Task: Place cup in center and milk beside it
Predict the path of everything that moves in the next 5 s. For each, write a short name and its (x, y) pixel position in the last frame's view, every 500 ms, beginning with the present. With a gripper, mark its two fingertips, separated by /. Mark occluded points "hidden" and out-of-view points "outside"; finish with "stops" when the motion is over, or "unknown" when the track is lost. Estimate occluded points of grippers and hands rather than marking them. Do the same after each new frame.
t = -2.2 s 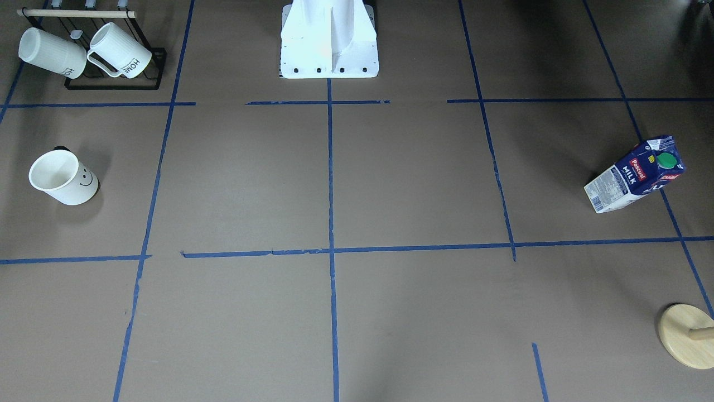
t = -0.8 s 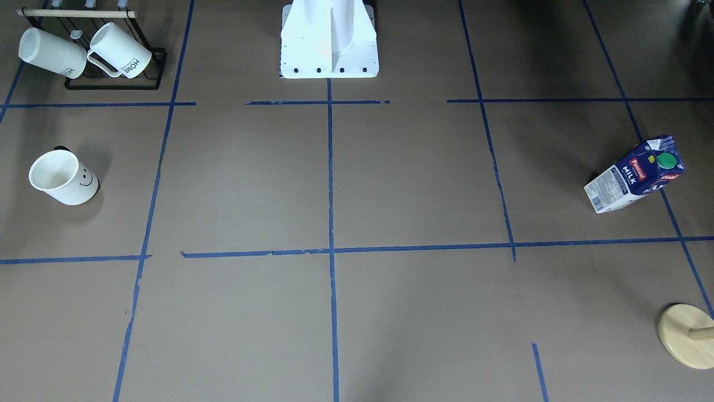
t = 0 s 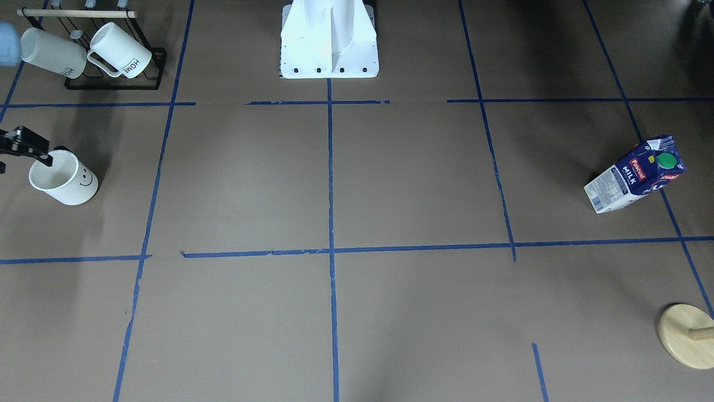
white cup with black handle: (64, 176) (66, 176) (97, 177) (191, 184) (285, 191) (311, 202) (320, 215) stops
robot's left gripper: outside outside outside outside outside outside outside outside/(709, 139) outside/(688, 165) (695, 173)/(660, 175) (679, 170)/(644, 172)
robot's right gripper: (51, 163)/(8, 170) (60, 174)/(28, 177) (48, 176)/(44, 177) (146, 175)/(143, 175) (274, 183)/(271, 183) (304, 206)/(301, 206) (315, 209)/(301, 208) (286, 199)/(248, 197) (269, 196)/(228, 195) stops

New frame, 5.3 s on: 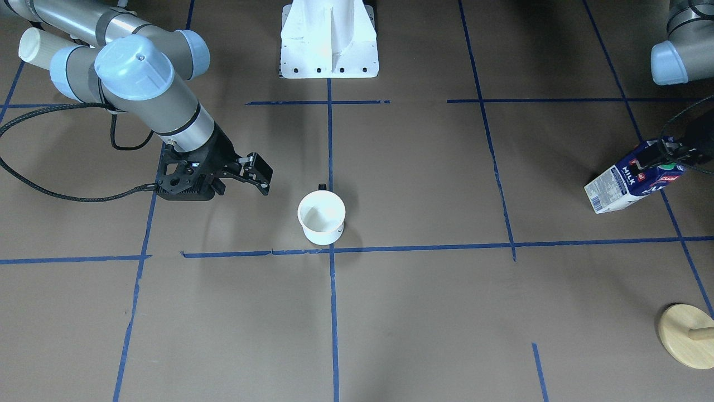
blue and white milk carton: (635, 174) (614, 176) (533, 174) (412, 171) (387, 186) (373, 198) (369, 201) stops
robot's left gripper: (668, 170)/(633, 172) (647, 172)/(630, 173) (548, 158)/(529, 158) (424, 162)/(405, 162) (389, 186)/(370, 186) (387, 194)/(368, 194) (392, 194)/(357, 193) (430, 159)/(377, 155) (551, 161)/(497, 153) outside/(676, 158) outside
robot's right gripper: (267, 192)/(226, 192) (230, 184)/(190, 184) (149, 177)/(108, 178) (138, 175)/(97, 176) (136, 176)/(95, 176) (137, 175)/(96, 176) (137, 174)/(96, 175) (137, 174)/(96, 175) (85, 174)/(43, 176) outside outside

